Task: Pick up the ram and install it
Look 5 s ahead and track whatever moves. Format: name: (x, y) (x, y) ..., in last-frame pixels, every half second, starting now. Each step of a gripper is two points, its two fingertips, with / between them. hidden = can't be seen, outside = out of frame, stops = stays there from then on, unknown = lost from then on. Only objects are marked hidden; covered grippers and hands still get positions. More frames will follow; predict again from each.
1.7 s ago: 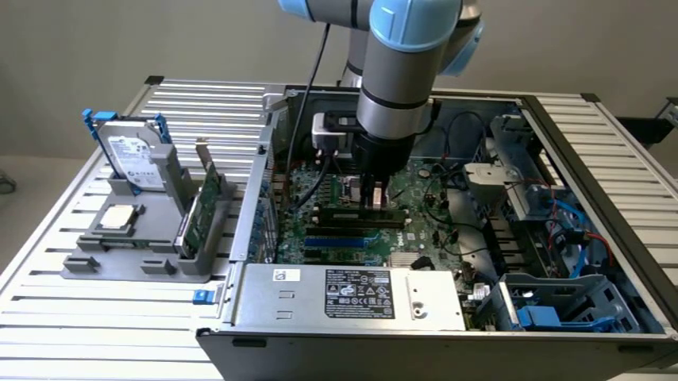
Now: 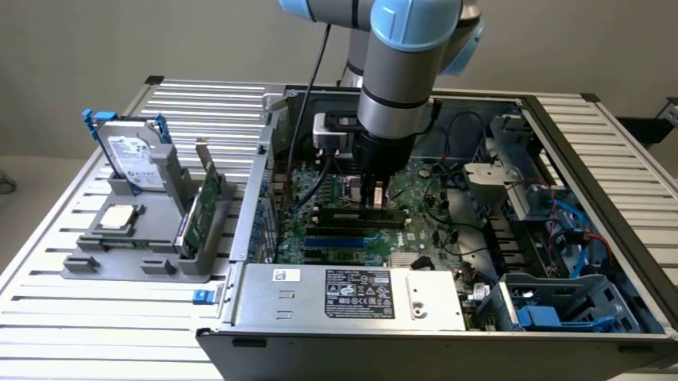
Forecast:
gripper: (365, 213)/(365, 215) (365, 213)/(365, 215) (365, 214)/(365, 216) (365, 214)/(365, 216) (365, 213)/(365, 216) (365, 214)/(365, 216) (365, 214)/(365, 216) (365, 209)/(365, 218) (366, 199)/(367, 212) stops

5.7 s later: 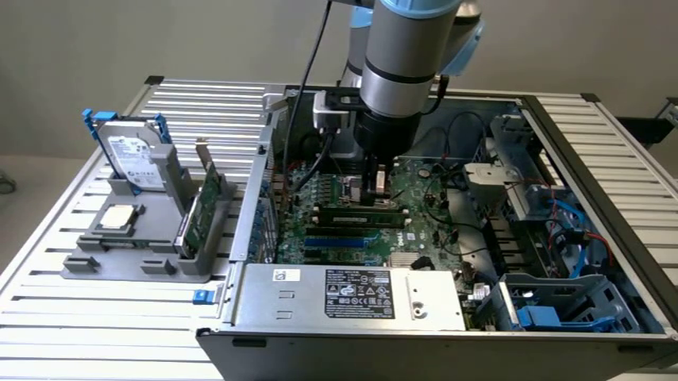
gripper: (366, 202)/(366, 202) (366, 202)/(366, 202) (364, 202)/(364, 202) (354, 203)/(354, 203) (353, 205)/(353, 205) stops

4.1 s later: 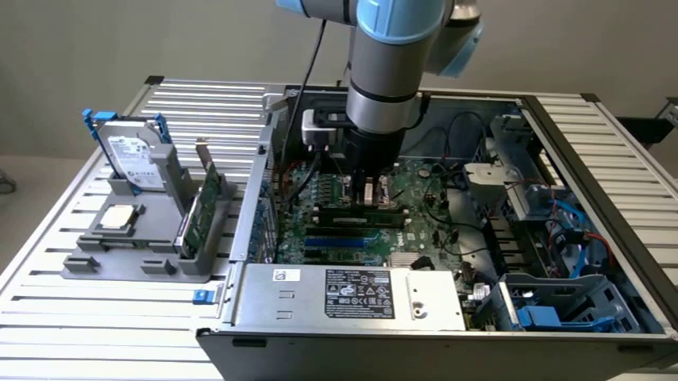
gripper: (356, 211)/(356, 212) (356, 213)/(356, 213) (358, 207)/(358, 207) (364, 200)/(364, 200) (374, 195)/(374, 195) stops

